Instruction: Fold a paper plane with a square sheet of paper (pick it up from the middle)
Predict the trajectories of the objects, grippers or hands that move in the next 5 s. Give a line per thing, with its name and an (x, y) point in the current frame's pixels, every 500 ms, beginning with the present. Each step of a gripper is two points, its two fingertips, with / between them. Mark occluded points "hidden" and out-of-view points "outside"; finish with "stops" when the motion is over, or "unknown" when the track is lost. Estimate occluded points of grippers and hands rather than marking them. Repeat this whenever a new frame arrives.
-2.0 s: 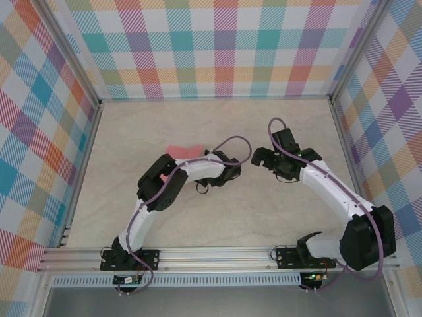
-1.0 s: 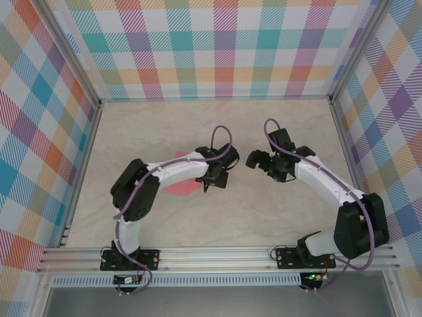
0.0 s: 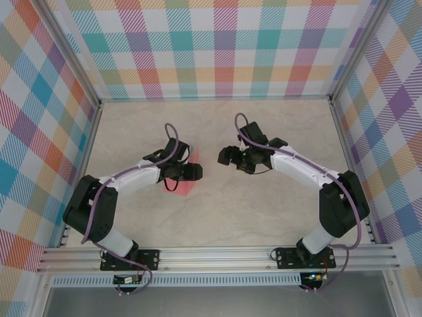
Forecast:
pink sheet of paper: (181, 172) (181, 172) (181, 151) (197, 163) (197, 167) (202, 172) (208, 173) stops
robot's left gripper: (189, 174)/(200, 174) (187, 172)/(188, 172) (184, 156)/(185, 157) (201, 173)/(201, 173) (203, 176)/(209, 179) (211, 179)/(220, 181) (216, 181)/(224, 181) (216, 182)/(221, 182) (200, 184)/(213, 180) (193, 193)/(208, 184) (192, 193)/(208, 184)
robot's right gripper: (221, 161)/(236, 167) (224, 161)/(240, 167) (241, 154)/(261, 164) (256, 154)/(276, 167) (255, 156)/(275, 168) (249, 159)/(267, 171) (233, 165)/(241, 171) (226, 172)/(229, 174) (228, 176)/(231, 178) stops

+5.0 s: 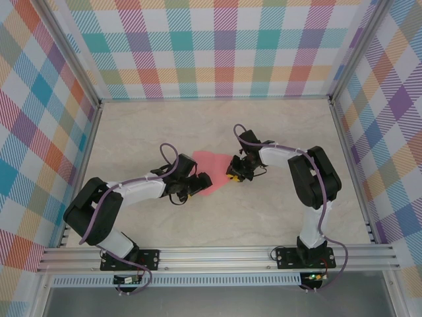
pink sheet of paper: (209, 172) (209, 172) (210, 170) (210, 171) (210, 172) (211, 171) (215, 170) (221, 172) (222, 173) (220, 176) (212, 180)
robot's left gripper: (192, 193)/(208, 184) (193, 190)/(209, 182) (194, 186)/(211, 179) (180, 189)/(199, 183) (182, 189)/(200, 185) (188, 187)/(206, 183) (203, 180)/(218, 175) (215, 179)/(228, 175) (217, 183)/(227, 180) (215, 178)/(223, 176) (200, 187)/(207, 184)
robot's right gripper: (228, 176)/(231, 178) (228, 176)/(231, 178) (228, 176)/(231, 178) (228, 176)/(231, 178) (228, 177)/(231, 178) (228, 177)/(231, 179) (228, 177)/(231, 178) (231, 172)/(234, 175) (240, 168)/(247, 175) (238, 171)/(245, 177) (228, 178)/(236, 184)

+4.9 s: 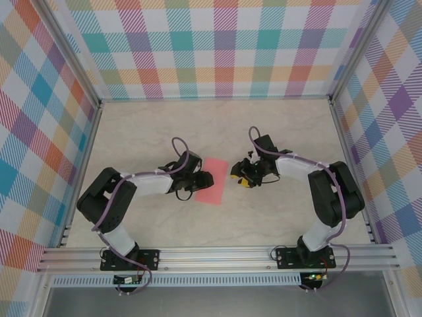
robot's left gripper: (204, 185)/(212, 182) (198, 186)/(205, 183) (202, 179)/(209, 177) (202, 179)/(209, 177) (204, 179)/(211, 177) (211, 180)/(217, 178) (210, 183)/(215, 182) (210, 184)/(214, 183) (210, 184)/(214, 183) (208, 176)/(211, 174) (207, 178)/(209, 177)
robot's right gripper: (231, 176)/(238, 182) (221, 191)/(229, 197) (220, 190)/(228, 197) (212, 197)/(216, 201) (220, 193)/(220, 193) (228, 198)/(228, 198) (226, 197)/(229, 199) (228, 196)/(229, 197) (219, 191)/(219, 191) (216, 189)/(216, 190) (213, 186)/(213, 186)

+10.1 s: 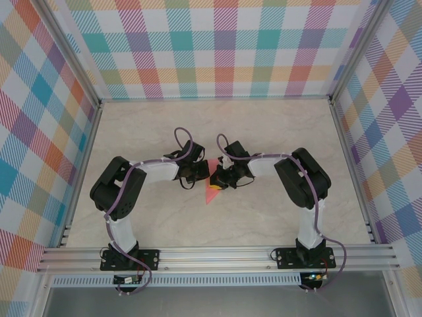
robot's left gripper: (206, 174)/(206, 174) (206, 174)/(206, 174) (206, 174)/(206, 174) (206, 174)/(206, 174) (198, 172)/(198, 172) (203, 181)/(203, 181) (205, 184)/(207, 183) (206, 182)/(206, 182) (205, 181)/(205, 181) (207, 179)/(207, 179) (207, 183)/(207, 183)

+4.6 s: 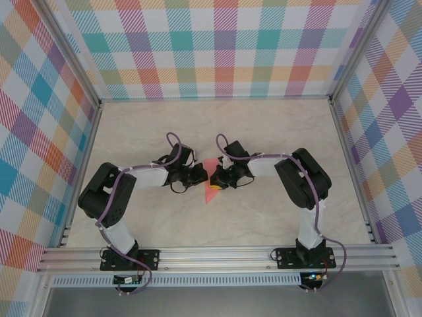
robot's left gripper: (208, 179)/(208, 179) (207, 183)/(207, 183) (207, 183)/(207, 183) (207, 183)/(207, 183) (206, 181)/(208, 181) (209, 183)/(210, 183) (208, 185)/(209, 185) stops

